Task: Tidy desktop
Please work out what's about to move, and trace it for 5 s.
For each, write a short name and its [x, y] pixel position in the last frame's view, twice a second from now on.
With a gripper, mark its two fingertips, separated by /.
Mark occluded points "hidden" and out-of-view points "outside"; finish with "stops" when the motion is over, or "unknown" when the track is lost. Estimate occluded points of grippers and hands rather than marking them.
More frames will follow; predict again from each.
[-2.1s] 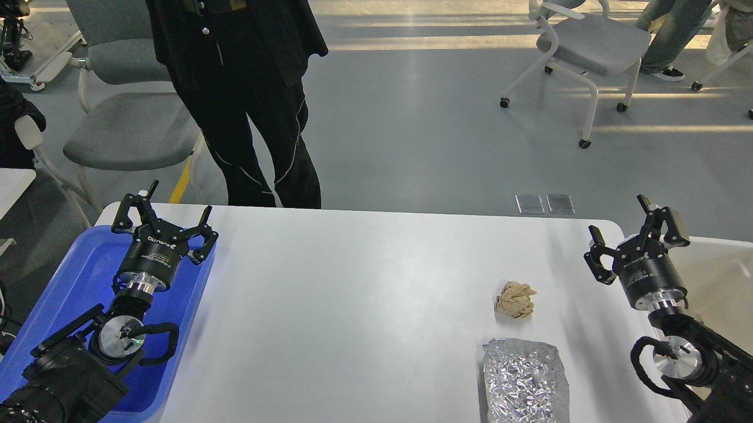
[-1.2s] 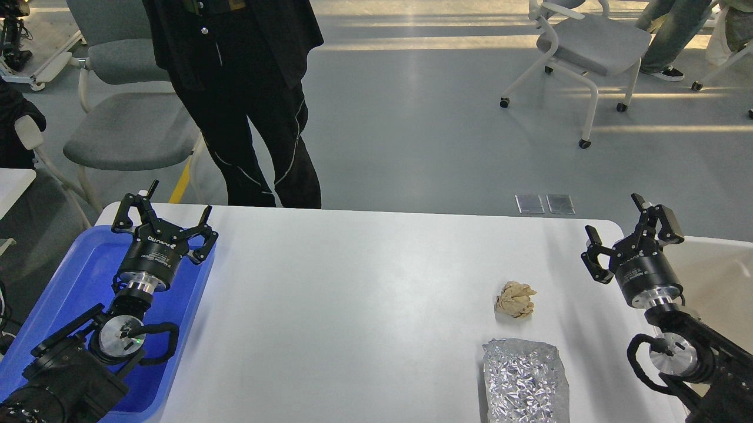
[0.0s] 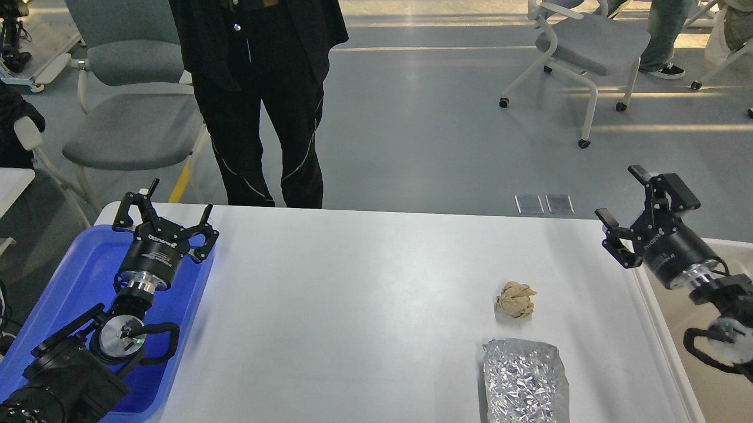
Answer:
silver foil bag: [526, 392] [526, 392] [526, 392] [526, 392] [526, 392] [530, 394] [550, 400] [572, 374] [602, 325] [629, 281] [657, 257]
robot's right gripper: [634, 160]/[604, 200] [560, 220]/[568, 256] [529, 301]/[562, 305] [542, 372]/[579, 364] [543, 381]/[576, 375] [553, 382]/[558, 382] [556, 377]/[556, 377] [585, 341]/[585, 341] [612, 280]/[612, 280] [628, 228]/[628, 228] [658, 209]/[658, 209]

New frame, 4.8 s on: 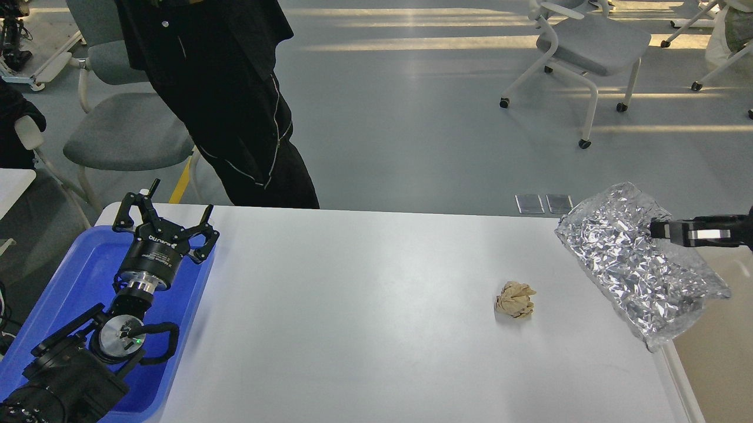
silver foil bag: [641, 264] [694, 239] [744, 231] [742, 264] [740, 296] [740, 321] [725, 364] hidden hidden hidden hidden
robot's right gripper: [642, 218]/[642, 218] [704, 201]/[704, 201] outside outside outside outside outside outside outside [710, 214]/[683, 254] [645, 172]/[605, 206]

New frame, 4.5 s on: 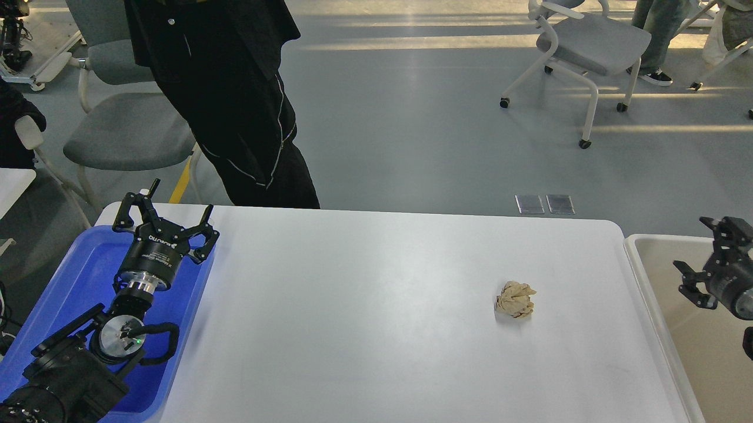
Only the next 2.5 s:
robot's right gripper: [711, 215]/[684, 254] [645, 172]/[606, 206] [612, 163]/[574, 195] [587, 163]/[553, 196] [613, 163]/[572, 196] unknown

